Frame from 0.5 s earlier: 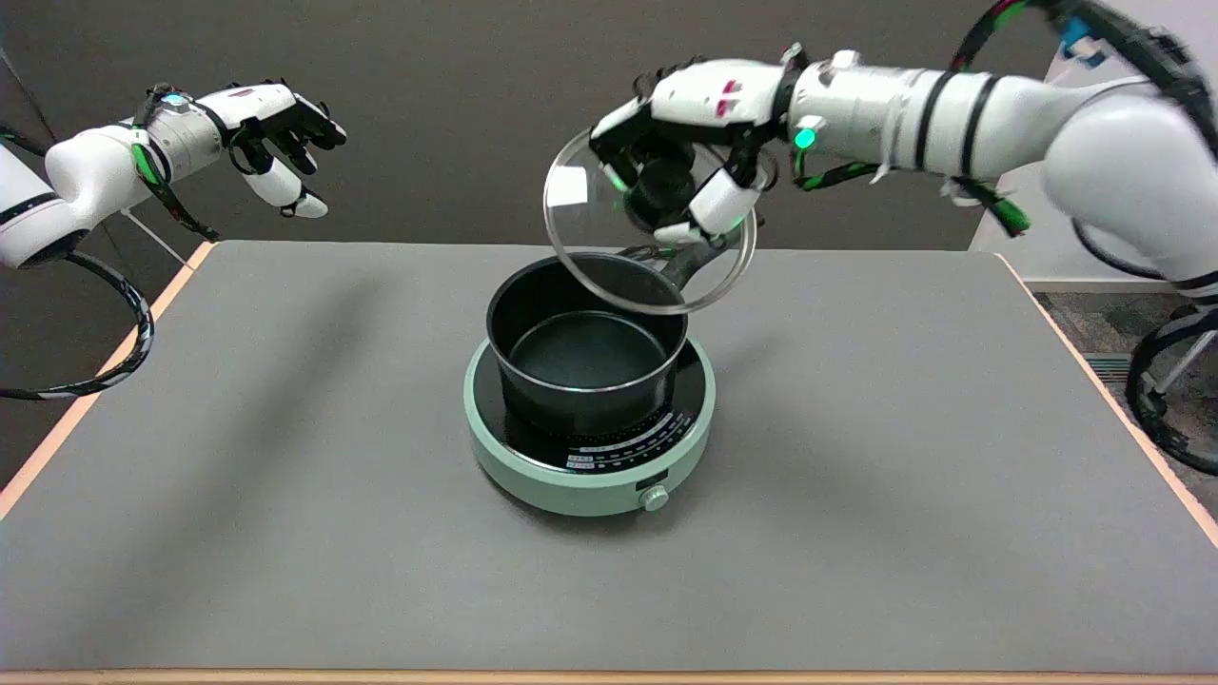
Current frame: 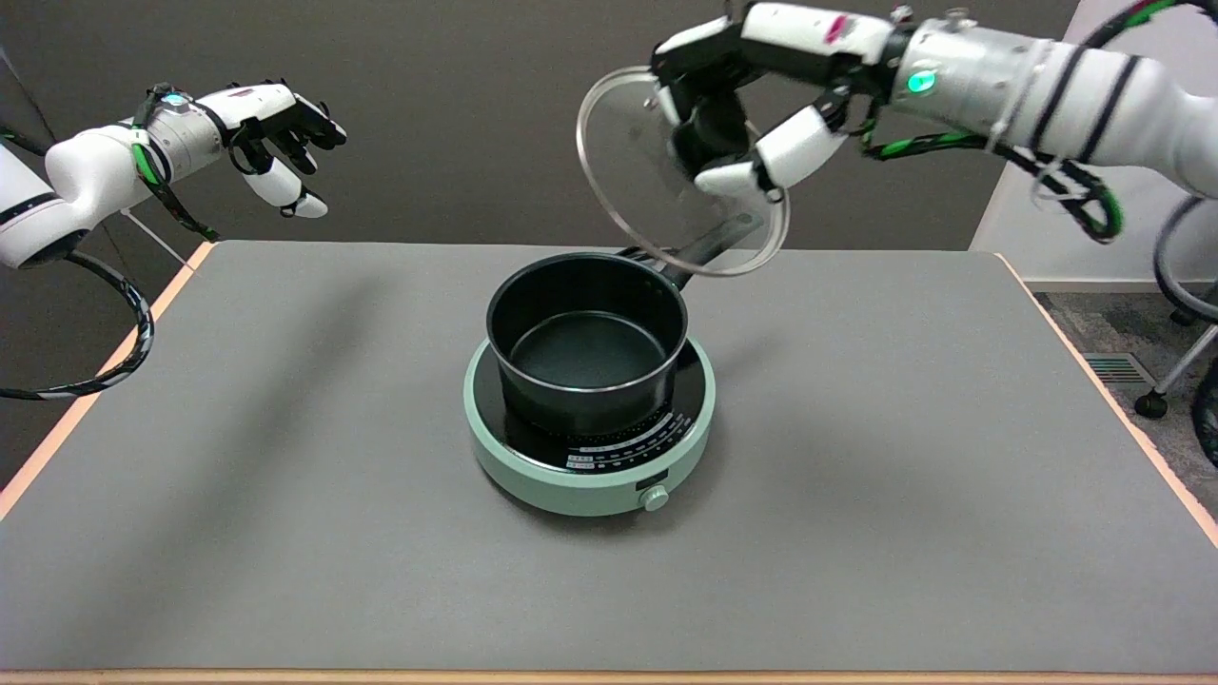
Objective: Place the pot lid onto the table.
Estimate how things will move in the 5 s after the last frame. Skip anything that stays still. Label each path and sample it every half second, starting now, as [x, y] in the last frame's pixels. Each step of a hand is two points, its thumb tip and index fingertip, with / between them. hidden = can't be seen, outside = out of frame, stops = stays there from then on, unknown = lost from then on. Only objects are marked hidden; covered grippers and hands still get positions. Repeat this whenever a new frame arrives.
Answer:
glass pot lid with black knob: [683, 171] [762, 147] [841, 123] [908, 138] [955, 213] [1007, 295] [1011, 350] [1006, 377] [1015, 378] [980, 390] [899, 429]
right robot hand: [698, 181]/[678, 124] [783, 153]/[771, 104] [867, 125]/[863, 84] [933, 138]/[934, 103] [971, 211]/[972, 179] [1007, 293]/[1001, 259] [1003, 350]/[992, 320] [998, 377]/[985, 340] [1008, 378]/[995, 338] [974, 394]/[956, 351] [901, 433]/[874, 389]

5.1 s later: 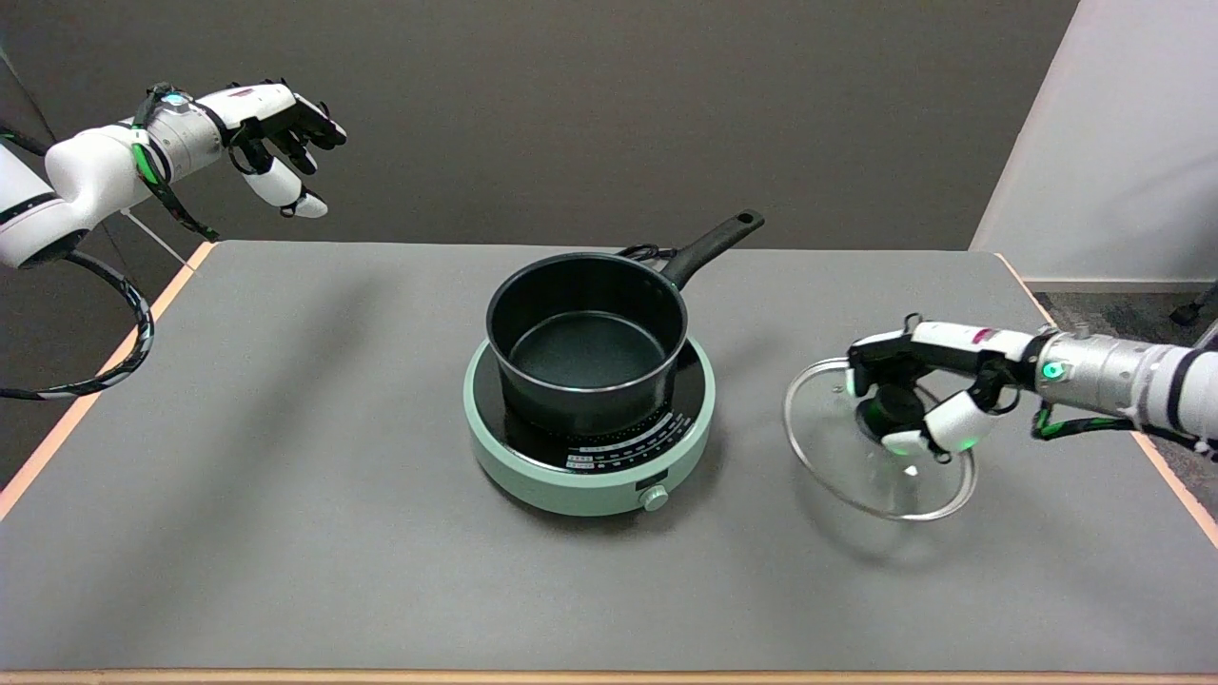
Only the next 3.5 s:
glass pot lid with black knob: [881, 438] [867, 457] [853, 476] [839, 495] [824, 489] stops
right robot hand: [885, 441]/[856, 398] [870, 460]/[842, 417] [856, 478]/[827, 437] [841, 497]/[813, 457] [834, 468]/[795, 447] [834, 506]/[797, 407] [865, 413]/[845, 301] [883, 358]/[874, 238]

